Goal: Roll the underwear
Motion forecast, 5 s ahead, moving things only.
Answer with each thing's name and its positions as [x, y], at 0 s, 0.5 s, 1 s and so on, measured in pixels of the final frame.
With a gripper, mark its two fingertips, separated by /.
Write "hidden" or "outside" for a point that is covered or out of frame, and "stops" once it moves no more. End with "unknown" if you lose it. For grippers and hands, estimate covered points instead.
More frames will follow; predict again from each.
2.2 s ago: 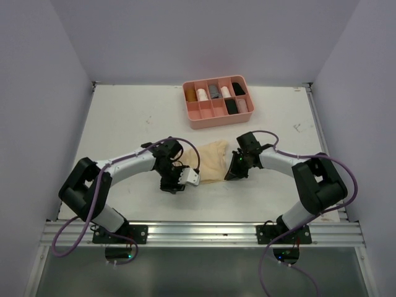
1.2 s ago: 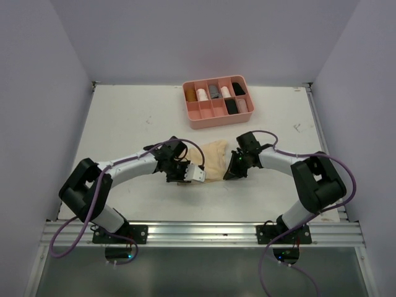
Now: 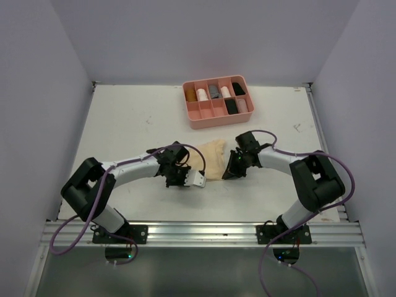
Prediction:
beige underwear: [202, 163] [203, 163] [202, 163] [201, 163] [200, 164] [199, 163] [197, 163] [195, 163] [193, 163] [191, 161] [190, 160]
robot's left gripper: [181, 186]/[181, 186] [182, 182]/[180, 191] [182, 147]/[184, 152] [188, 150]/[188, 150] [182, 159]/[182, 159] [180, 159]/[180, 159] [183, 154]/[185, 155] [178, 164]/[180, 164] [183, 175]/[185, 177] [177, 178]/[179, 178] [177, 150]/[179, 151]
robot's right gripper: [223, 177]/[224, 178] [224, 162]/[226, 163] [211, 143]/[213, 144] [201, 139]/[203, 140] [208, 143]/[210, 144] [206, 136]/[208, 139] [200, 148]/[205, 152] [202, 161]/[207, 164] [195, 167]/[199, 170] [200, 180]/[204, 182] [194, 131]/[196, 133]

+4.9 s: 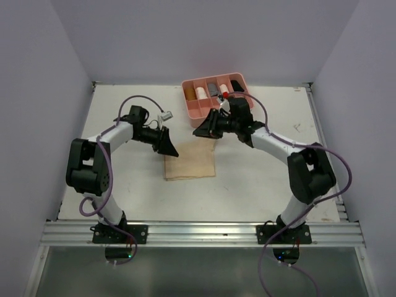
beige underwear: [190, 160] [190, 161] [188, 167] [190, 175] [190, 175] [188, 175] [186, 176] [188, 174] [190, 171] stops
robot's left gripper: [177, 154]/[179, 155] [173, 155]/[175, 154] [175, 157]/[177, 158] [177, 158]/[179, 160] [172, 159]/[175, 159] [169, 158]/[171, 158] [169, 169]/[170, 170] [173, 166]/[175, 165] [163, 155]/[163, 165] [164, 176]/[160, 186] [165, 182]/[165, 184]
robot's right gripper: [194, 134]/[196, 135] [199, 137]/[200, 138] [209, 155]/[210, 156] [213, 151]/[219, 155] [207, 154]/[211, 160] [208, 154]/[213, 158] [197, 168]/[199, 170] [210, 167]/[212, 169] [196, 170]/[202, 169] [202, 189]/[208, 181] [206, 180]/[212, 177]

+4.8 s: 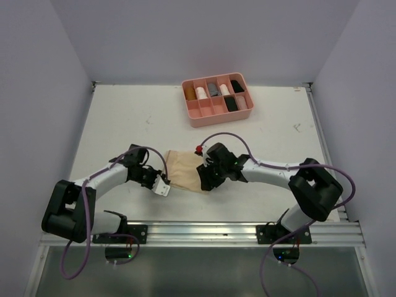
beige underwear: [191, 171] [195, 173] [194, 180] [194, 180] [194, 182] [194, 184] [194, 184] [191, 185] [190, 184] [192, 184] [196, 184]
robot's left gripper: [165, 180]/[163, 184] [169, 186]/[169, 186] [165, 192]/[165, 192] [166, 191]/[166, 191] [168, 178]/[168, 178] [169, 175]/[169, 175] [167, 179]/[167, 179] [167, 170]/[167, 170] [170, 165]/[170, 165] [173, 167]/[173, 167] [175, 169]/[175, 169]
robot's right gripper: [202, 188]/[208, 184] [211, 166]/[218, 166] [187, 151]/[192, 152] [167, 161]/[170, 162] [171, 178]/[173, 178] [173, 173]/[176, 173] [170, 157]/[172, 157] [174, 169]/[176, 169] [173, 170]/[175, 170] [176, 169]/[181, 168] [201, 161]/[206, 160]

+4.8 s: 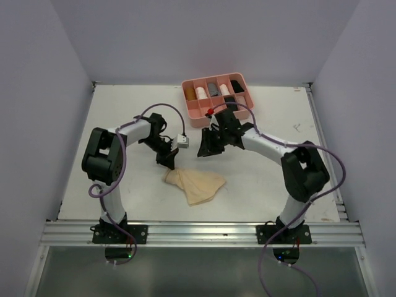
robot's left gripper: [174, 169]/[174, 169] [176, 171]/[176, 171] [177, 173]/[177, 173] [177, 174]/[177, 174] [177, 174]/[177, 174] [177, 174]/[177, 174] [176, 174]/[176, 174] [176, 174]/[176, 174] [176, 174]/[176, 174] [176, 178]/[176, 178] [176, 179]/[176, 179]
robot's right gripper: [198, 156]/[203, 156] [194, 200]/[198, 193] [197, 205]/[201, 196] [197, 208]/[200, 201] [196, 206]/[196, 206] [205, 185]/[205, 185] [213, 176]/[213, 176] [219, 173]/[220, 172] [209, 156]/[212, 155] [208, 179]/[210, 179] [199, 162]/[202, 162]

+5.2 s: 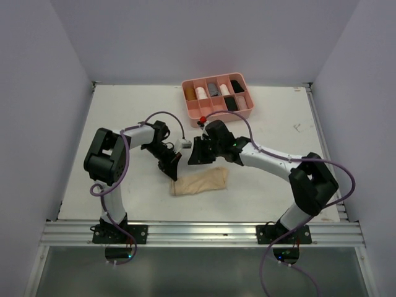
beige underwear: [200, 182] [198, 182] [195, 181] [194, 181] [195, 180] [194, 179] [194, 167] [193, 166] [200, 171] [207, 176] [206, 176]
robot's left gripper: [176, 180]/[176, 180] [175, 178]/[176, 180] [164, 154]/[166, 157] [180, 180]/[180, 181] [179, 182]/[179, 182] [179, 182]/[179, 182] [183, 175]/[184, 177] [165, 151]/[167, 153] [169, 166]/[170, 168] [193, 190]/[194, 191] [174, 137]/[180, 144]
robot's right gripper: [189, 163]/[192, 163] [186, 178]/[188, 178] [184, 176]/[186, 177] [183, 176]/[185, 176] [190, 166]/[193, 166] [205, 182]/[208, 183] [211, 160]/[213, 160] [210, 149]/[213, 148] [221, 161]/[224, 161] [231, 173]/[233, 174] [213, 152]/[215, 152]

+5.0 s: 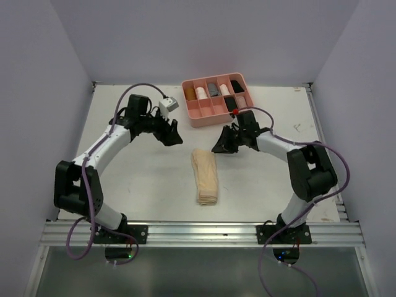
robot's left gripper: [174, 132]/[183, 142] [184, 142]/[191, 148] [184, 146]/[191, 149] [189, 146]/[194, 147] [191, 150]/[196, 152] [194, 154]/[198, 154] [199, 173]/[205, 168] [204, 174]/[210, 168] [194, 170]/[203, 164] [207, 151]/[207, 151] [208, 166]/[208, 166]
robot's right gripper: [212, 150]/[214, 151] [212, 179]/[214, 180] [197, 173]/[204, 183] [198, 177]/[201, 189] [197, 173]/[204, 177] [194, 190]/[201, 192] [194, 192]/[201, 193] [194, 192]/[201, 192] [195, 193]/[203, 193] [197, 186]/[201, 184] [200, 193]/[203, 193]

